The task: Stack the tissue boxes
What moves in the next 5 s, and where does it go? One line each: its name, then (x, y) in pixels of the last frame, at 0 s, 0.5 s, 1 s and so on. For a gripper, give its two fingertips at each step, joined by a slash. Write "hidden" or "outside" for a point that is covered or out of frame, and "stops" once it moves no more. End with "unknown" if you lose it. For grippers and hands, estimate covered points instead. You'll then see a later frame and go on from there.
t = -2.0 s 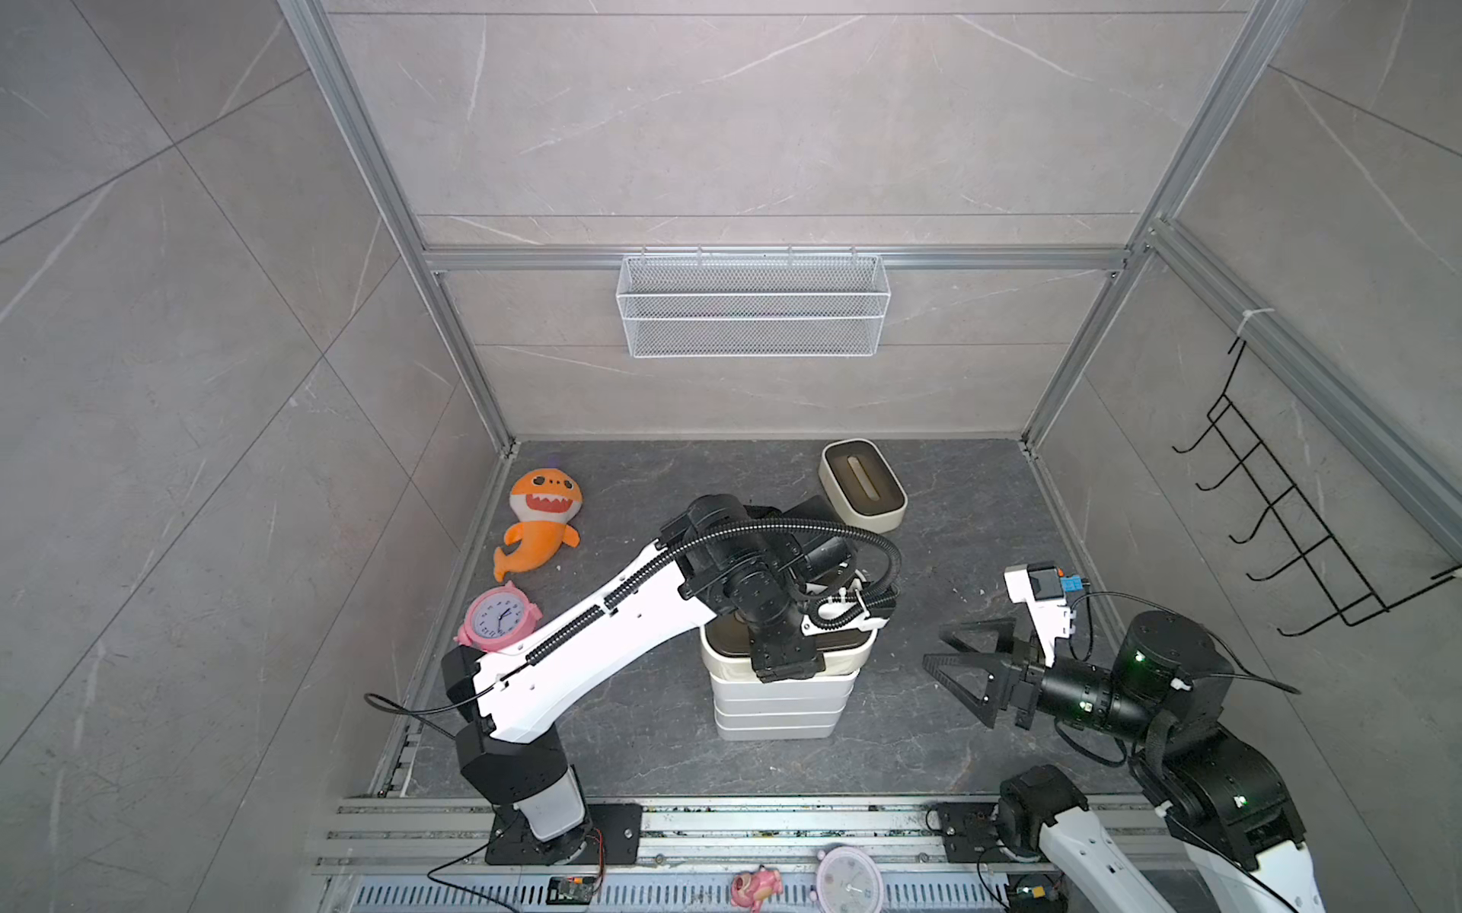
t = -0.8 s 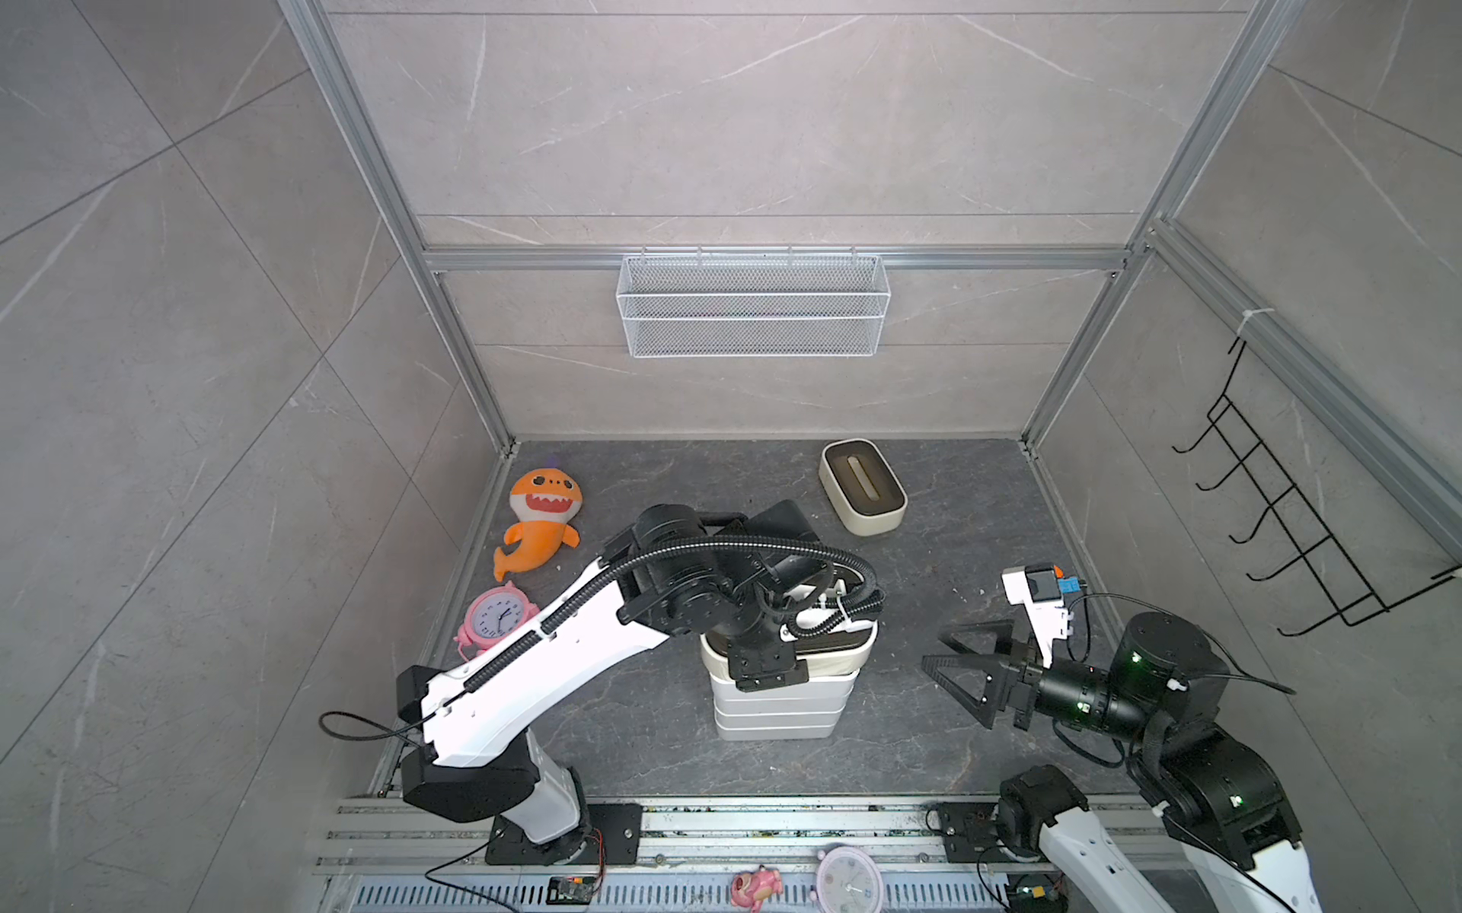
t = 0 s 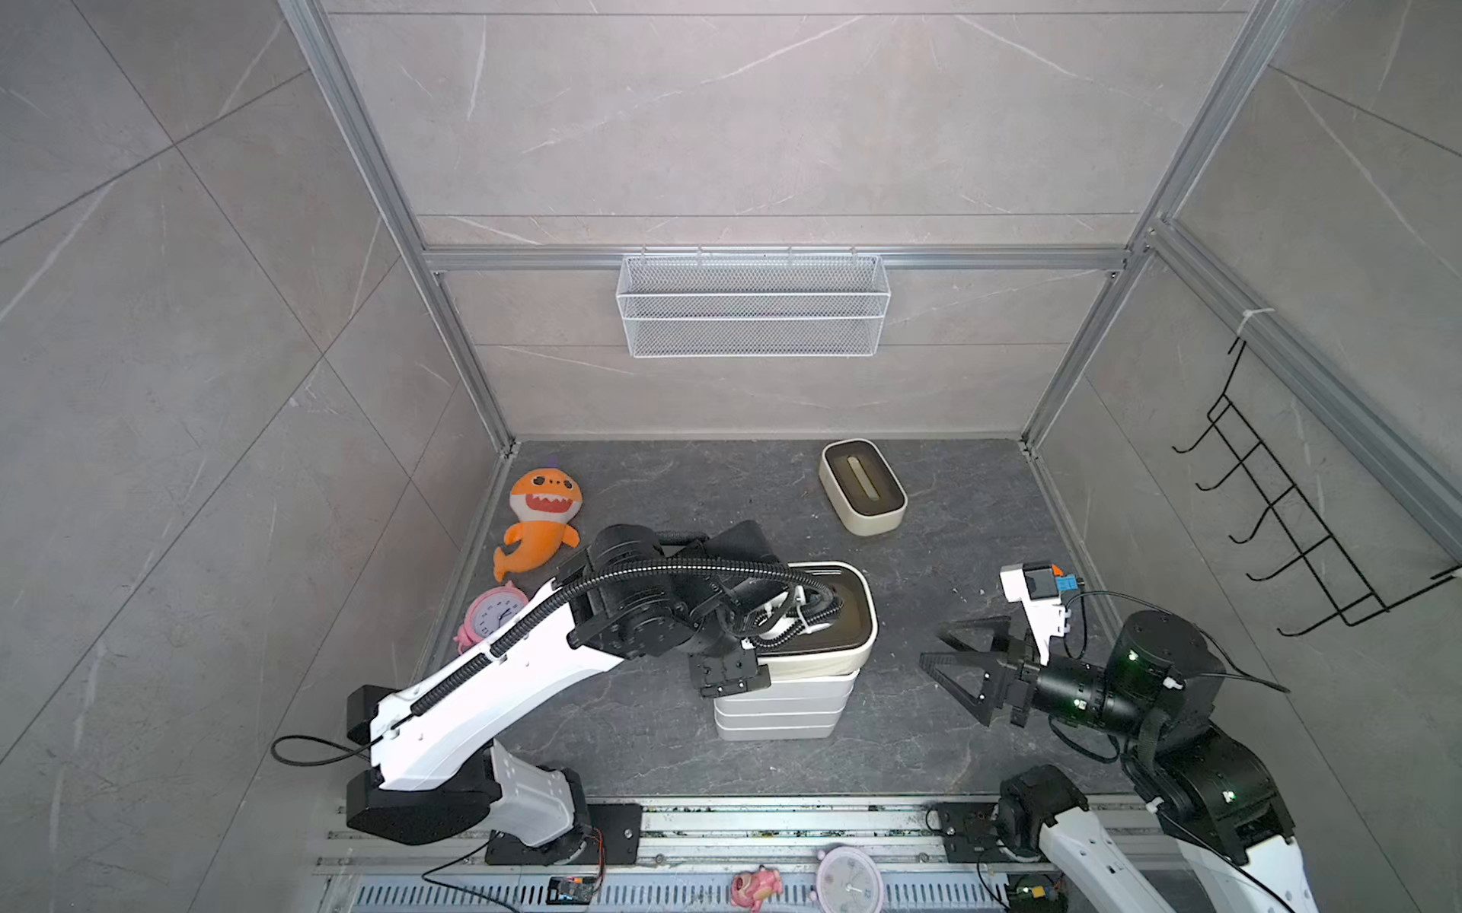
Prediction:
robot's left gripper: (740, 608)/(752, 674) (726, 603)/(738, 669) (724, 602)/(736, 668) (719, 609)/(730, 680) (734, 528)/(766, 614) (686, 422)/(757, 463) (651, 463)/(710, 465) (660, 484)/(710, 485) (654, 477)/(700, 476) stops
robot's right gripper: (920, 656)/(935, 629) (919, 656)/(935, 629) (919, 656)/(935, 629) (914, 636)/(937, 616) (898, 569)/(940, 568) (883, 539)/(933, 543) (864, 508)/(915, 505) (839, 492)/(876, 484) (831, 482)/(861, 474) stops

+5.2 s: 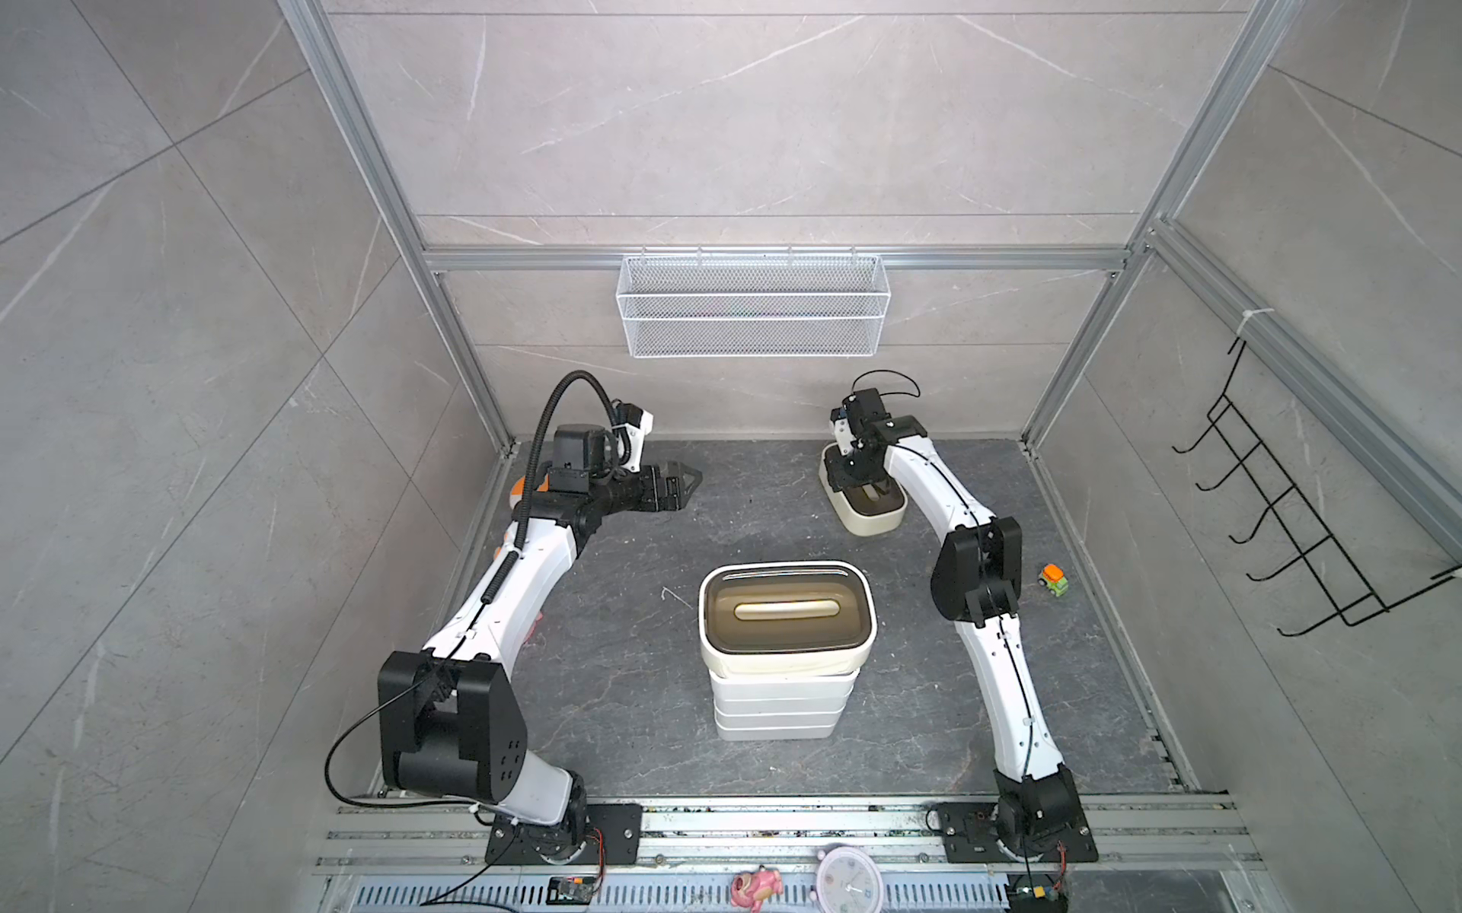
robot's right gripper: (831, 480)/(857, 473) (830, 479)/(857, 472) (834, 488)/(862, 481) (832, 483)/(859, 477) (834, 480)/(855, 476) (839, 462)/(859, 457) (847, 462)/(868, 456) (858, 461)/(878, 453) (881, 472)/(902, 463) (895, 478)/(917, 469) (906, 487)/(927, 475)

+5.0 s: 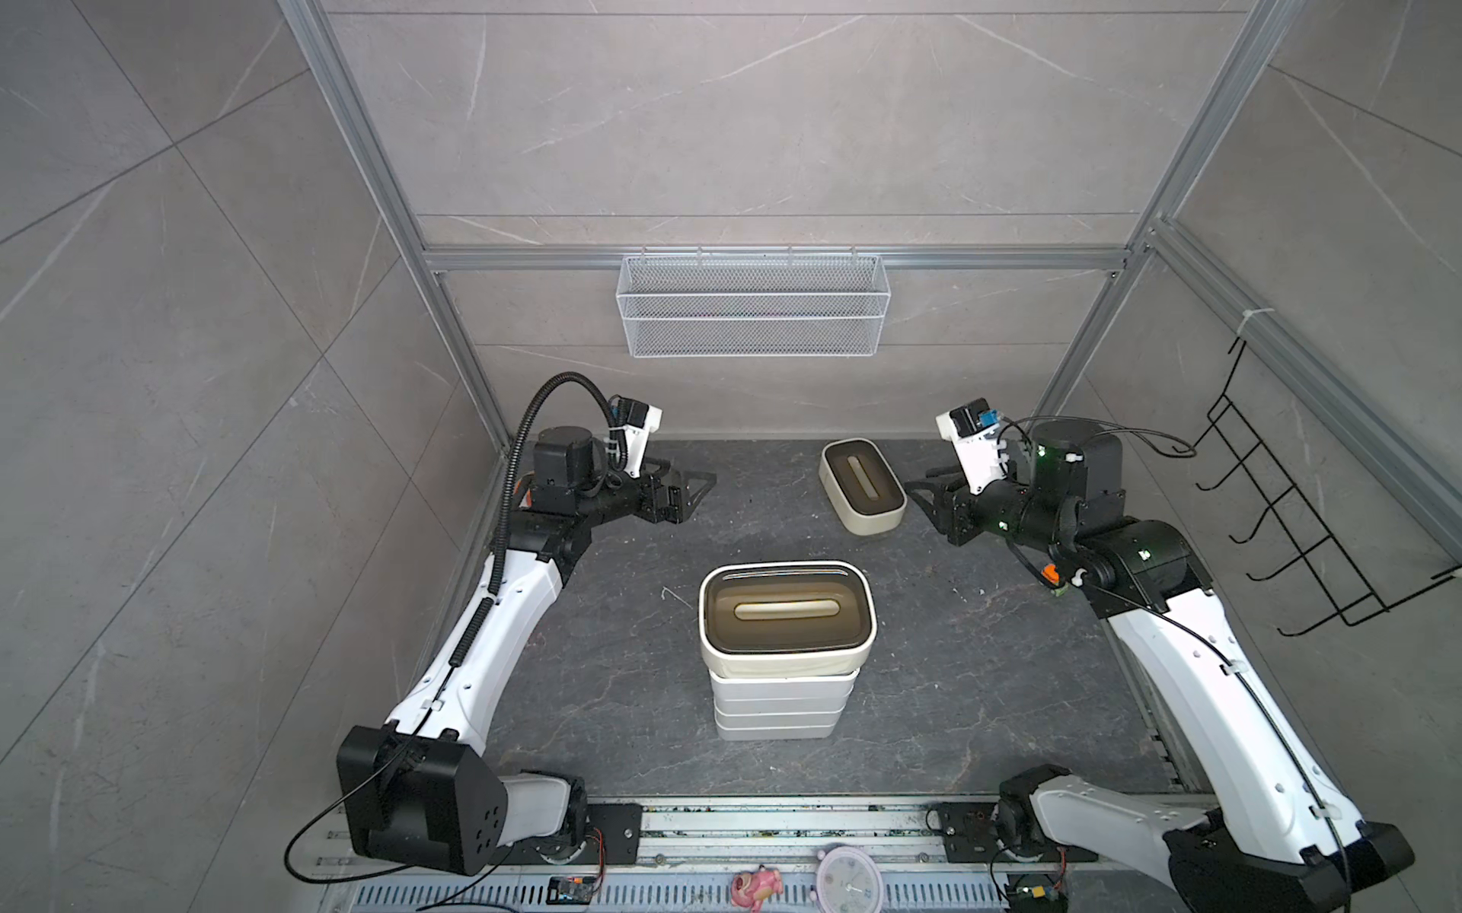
cream tissue box with brown lid: (863, 486) (863, 486) (863, 486) (863, 486) (863, 486) (863, 486) (863, 486) (863, 486) (863, 486) (875, 452) (855, 452)
robot's left gripper: (671, 465)/(714, 479) (674, 467)/(718, 484) (672, 470)/(716, 489) (637, 473)/(691, 481) (616, 498)/(671, 493) (630, 499)/(682, 494) (625, 499)/(679, 496) (620, 502)/(676, 500) (616, 505)/(672, 505) (624, 521)/(677, 522) (637, 555)/(682, 555)
robot's right gripper: (906, 487)/(927, 475) (906, 496)/(927, 484) (911, 494)/(931, 481) (907, 474)/(926, 461) (899, 473)/(931, 451) (828, 494)/(863, 485) (832, 469)/(867, 462) (830, 489)/(860, 482) (833, 489)/(856, 484) (850, 475)/(875, 468) (841, 467)/(866, 449)

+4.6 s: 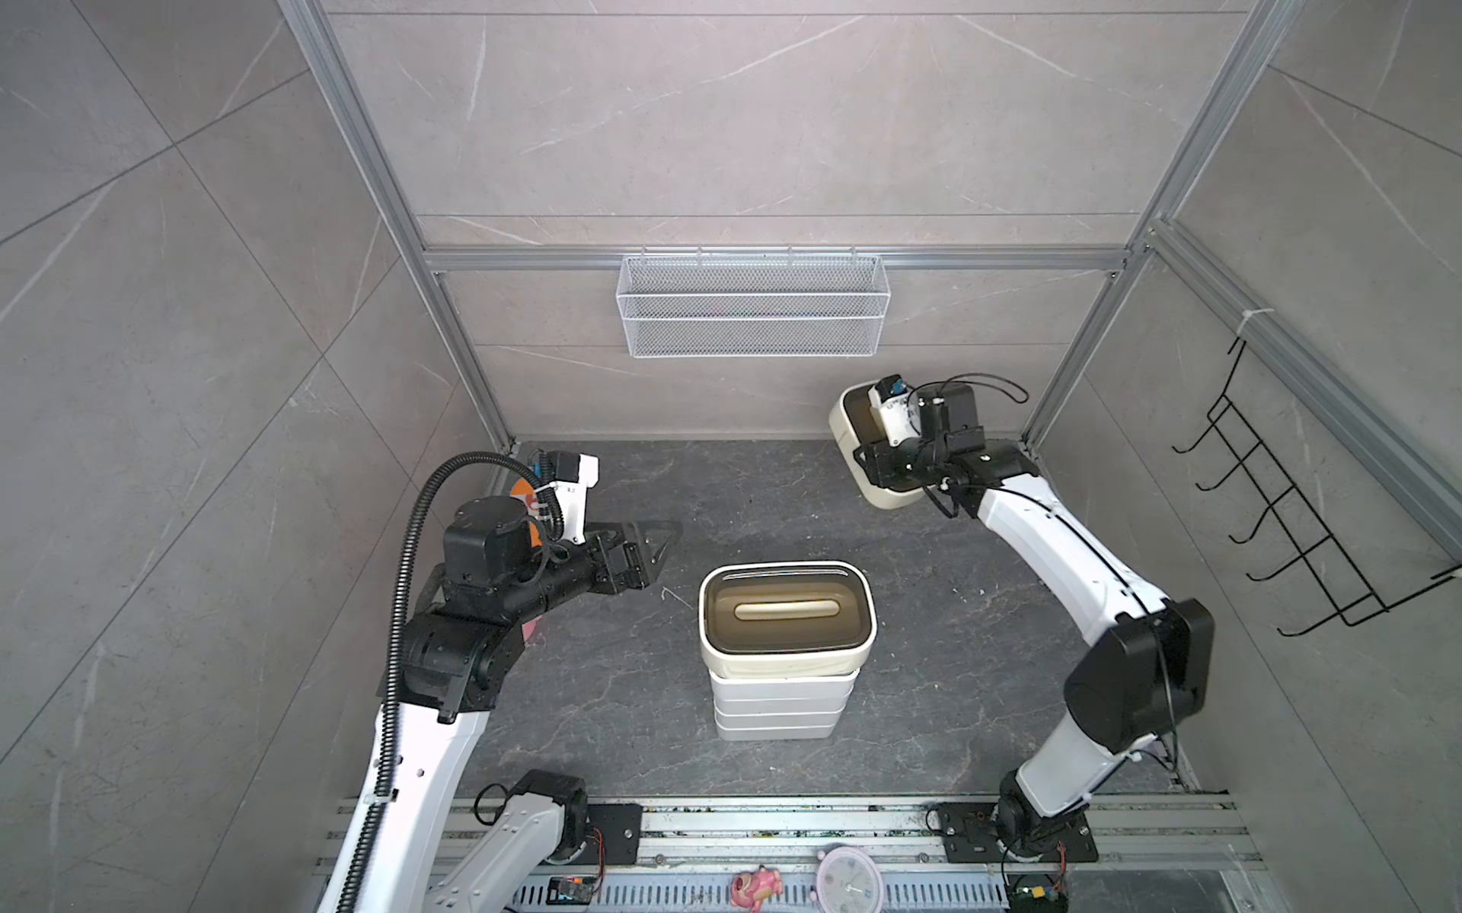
cream tissue box with brown lid: (877, 445) (850, 454) (868, 472) (850, 491) (842, 508) (829, 533) (811, 557) (798, 570) stops
robot's left gripper: (630, 529)/(680, 527) (641, 563)/(684, 563) (641, 586)/(685, 587) (635, 595)/(680, 599) (633, 596)/(678, 602) (629, 597)/(674, 604) (632, 603)/(676, 606) (631, 603)/(676, 606) (630, 606)/(675, 612) stops
robot's right gripper: (856, 454)/(882, 445) (841, 479)/(864, 459) (866, 508)/(888, 481) (856, 532)/(870, 500) (854, 552)/(866, 516) (843, 582)/(847, 543) (836, 603)/(835, 559) (829, 628)/(823, 583) (813, 624)/(806, 580) stops

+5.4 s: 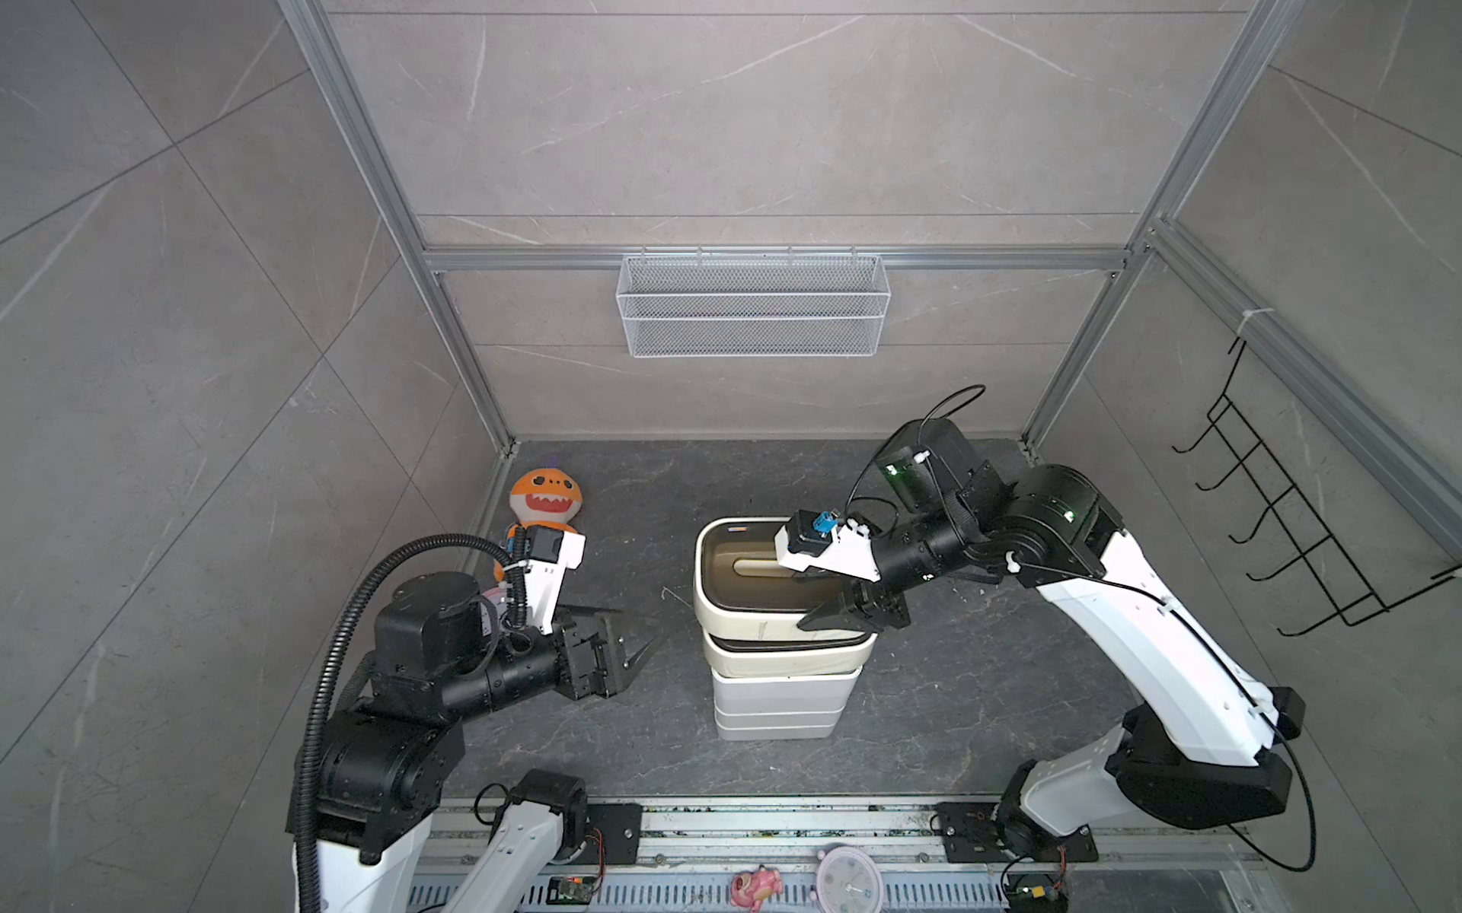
robot's left gripper: (627, 614)/(673, 621) (628, 615)/(673, 621) (630, 607)/(674, 615) (625, 579)/(672, 584) (636, 522)/(683, 523) (667, 496)/(704, 498) (672, 495)/(708, 498) (671, 497)/(707, 501) (646, 502)/(692, 508) (570, 520)/(639, 519) (507, 594)/(582, 583)
robot's right gripper: (803, 625)/(797, 582) (799, 624)/(794, 581) (802, 630)/(796, 576) (813, 634)/(809, 561) (814, 630)/(815, 554) (816, 630)/(816, 558) (815, 629)/(813, 568) (822, 634)/(820, 571) (832, 627)/(840, 540) (884, 499)/(936, 438) (960, 451)/(1023, 454)

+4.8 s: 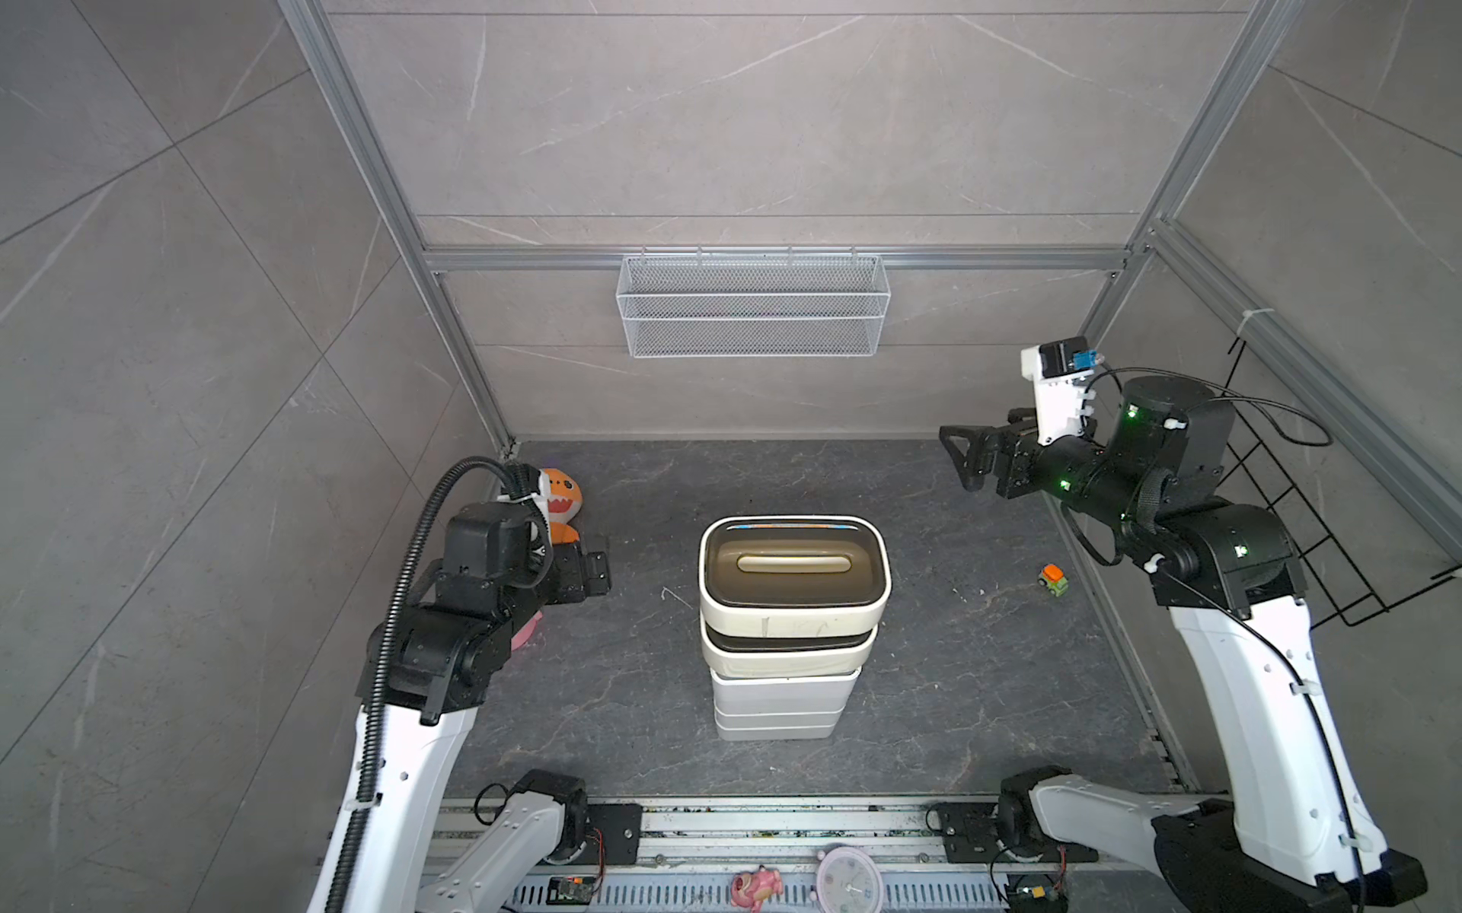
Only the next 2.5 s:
robot's left gripper: (529, 550)/(605, 543) (490, 627)/(564, 612) (522, 639)/(585, 620) (543, 610)/(603, 602) (554, 587)/(611, 584) (545, 574)/(602, 567)
robot's right gripper: (943, 431)/(1010, 415) (985, 471)/(1044, 488) (963, 566)/(1017, 584) (914, 558)/(967, 559) (925, 560)/(981, 562) (926, 560)/(981, 562)

